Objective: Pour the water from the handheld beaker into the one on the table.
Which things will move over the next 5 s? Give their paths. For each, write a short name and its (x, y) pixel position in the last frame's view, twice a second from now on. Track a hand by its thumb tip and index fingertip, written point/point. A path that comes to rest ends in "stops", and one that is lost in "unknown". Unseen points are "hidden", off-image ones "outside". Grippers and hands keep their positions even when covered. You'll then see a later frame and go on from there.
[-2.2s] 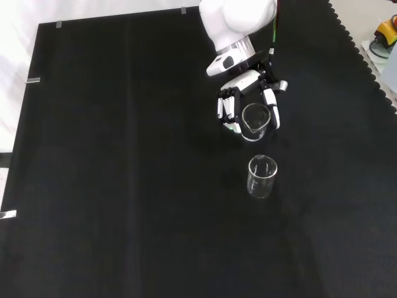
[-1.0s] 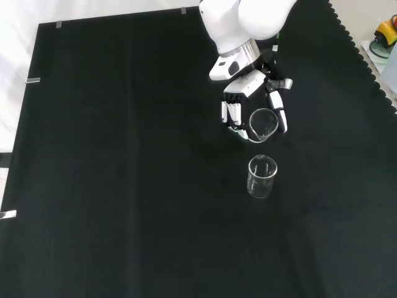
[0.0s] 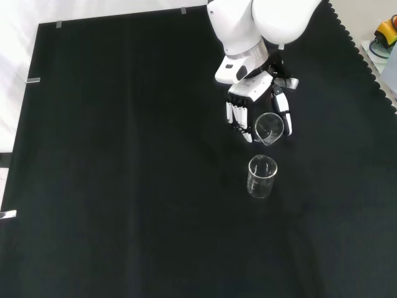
clear glass beaker: (268, 128) (270, 130) (270, 132) (270, 133) (269, 135) (268, 136) stops
five-fingered robot hand: (289, 134)/(251, 142) (292, 136)/(253, 143) (291, 138)/(252, 144) (290, 140)/(251, 146) (290, 140)/(250, 147) (289, 142)/(250, 148) stops

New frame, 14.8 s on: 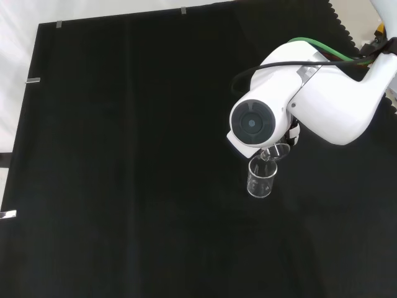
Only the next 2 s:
clear glass beaker: (272, 144) (273, 144) (274, 143) (274, 140) (273, 135)
five-fingered robot hand: (295, 145)/(254, 153) (295, 145)/(254, 153) (296, 144)/(255, 153) (296, 141)/(254, 149) (294, 137)/(252, 143)

